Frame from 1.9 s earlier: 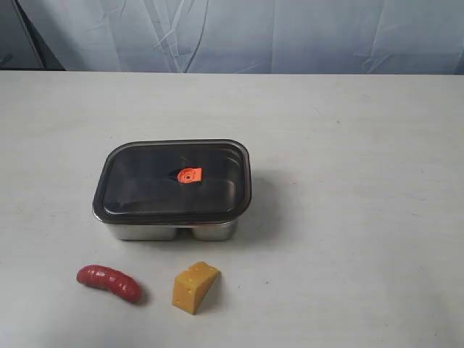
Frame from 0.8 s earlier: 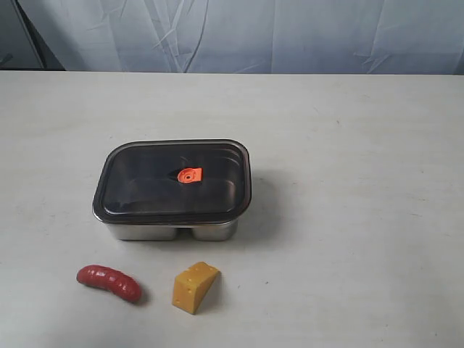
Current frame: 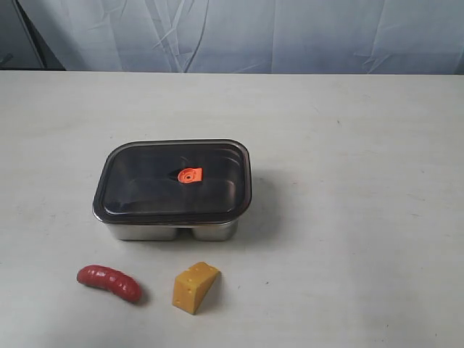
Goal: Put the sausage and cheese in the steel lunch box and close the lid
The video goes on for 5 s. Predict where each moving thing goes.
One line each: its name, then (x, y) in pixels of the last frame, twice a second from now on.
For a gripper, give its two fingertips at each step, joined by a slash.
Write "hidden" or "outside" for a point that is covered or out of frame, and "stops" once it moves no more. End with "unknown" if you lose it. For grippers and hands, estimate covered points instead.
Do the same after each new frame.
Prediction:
tinted lid with orange valve: (173, 181) (173, 181) (173, 181) (173, 181) (172, 181) (171, 181) (170, 182) (170, 182) (167, 181) (166, 178) (165, 174)
robot's right gripper: outside (325, 89)/(327, 90) (255, 124)/(274, 140) (247, 146)/(265, 161) (233, 146)/(249, 161) (230, 148)/(244, 164) (231, 153)/(245, 167) (234, 158)/(245, 168) (238, 161)/(241, 164) (235, 155)/(237, 158) (231, 142)/(233, 145)

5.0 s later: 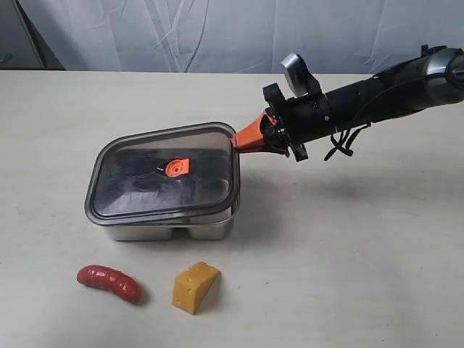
tinted lid with orange valve: (165, 174) (165, 170) (166, 165) (168, 172) (170, 178) (171, 181) (171, 181) (172, 182) (171, 182) (170, 183) (170, 187)
robot's right gripper: (231, 143)/(233, 146) (230, 133)/(231, 136) (229, 123)/(230, 125) (233, 137)/(235, 139) (238, 150)/(240, 153) (248, 170)/(250, 171) (243, 160)/(252, 169) (243, 165)/(256, 178) (227, 167)/(244, 181) (229, 170)/(239, 178) (233, 180)/(243, 188)

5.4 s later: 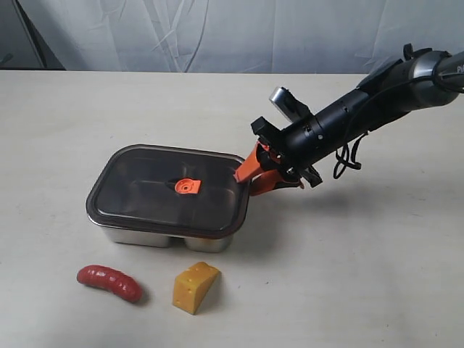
tinted lid with orange valve: (170, 190) (170, 190) (169, 191) (165, 179) (162, 168) (161, 161) (165, 148) (189, 114) (213, 79) (296, 79) (354, 100)
robot's right gripper: (235, 179)/(251, 191) (238, 174)/(253, 187) (241, 174)/(245, 178) (241, 159)/(245, 162) (226, 127)/(228, 130) (222, 113)/(223, 116) (221, 109)/(222, 112) (217, 92)/(219, 95) (255, 32)/(256, 35) (326, 8)/(330, 8) (356, 58)/(359, 55)

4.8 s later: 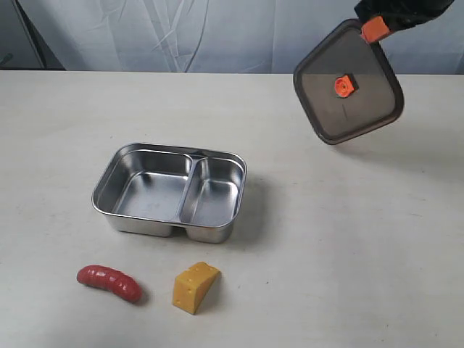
tinted lid with orange valve: (348, 83) (350, 132) (343, 191) (315, 230) (305, 239) stops
red sausage: (110, 281) (110, 281) (110, 281) (110, 281) (110, 281) (110, 281) (110, 281) (108, 285) (84, 244) (137, 165) (162, 186)
robot's right gripper: (362, 38)/(365, 37) (318, 92)/(320, 89) (293, 185)/(293, 184) (261, 260)/(261, 260) (189, 294)/(205, 264) (109, 288)/(124, 254) (105, 305)/(120, 272) (119, 301)/(129, 276) (97, 266)/(108, 240) (141, 174)/(157, 158) (130, 174)/(159, 154)

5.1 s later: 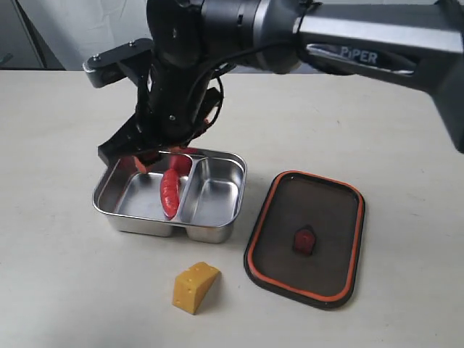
yellow cheese wedge: (194, 287) (194, 287) (194, 287) (194, 287) (196, 287) (199, 286) (173, 255) hidden hidden (213, 206) (214, 210)
robot's right gripper: (140, 170)/(172, 151) (152, 237)/(198, 229) (158, 275)/(204, 282) (168, 282)/(208, 295) (176, 281)/(209, 292) (177, 287)/(208, 295) (149, 261)/(183, 266) (201, 176)/(231, 178) (190, 159)/(219, 159) (196, 166)/(231, 167) (301, 136)/(339, 137)

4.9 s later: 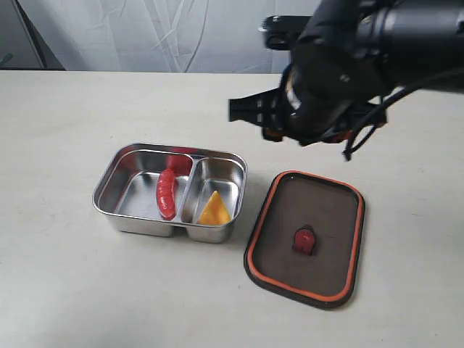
tinted lid with orange valve: (305, 239) (305, 239) (305, 239) (305, 238) (307, 232) (316, 202) (277, 177) (229, 220) (213, 268) (187, 279) (155, 288)
robot's left gripper: outside outside outside outside outside outside outside outside (63, 268)/(68, 247) (83, 281)/(89, 263) (84, 282)/(91, 266)
robot's right gripper: (272, 136)/(309, 137) (354, 153)/(386, 148) (355, 198)/(378, 185) (342, 203)/(363, 191) (353, 205)/(360, 201) (375, 163)/(383, 158) (337, 132)/(345, 130) (276, 149)/(283, 144) (235, 187)/(240, 178) (208, 194)/(213, 184) (171, 203)/(176, 192)

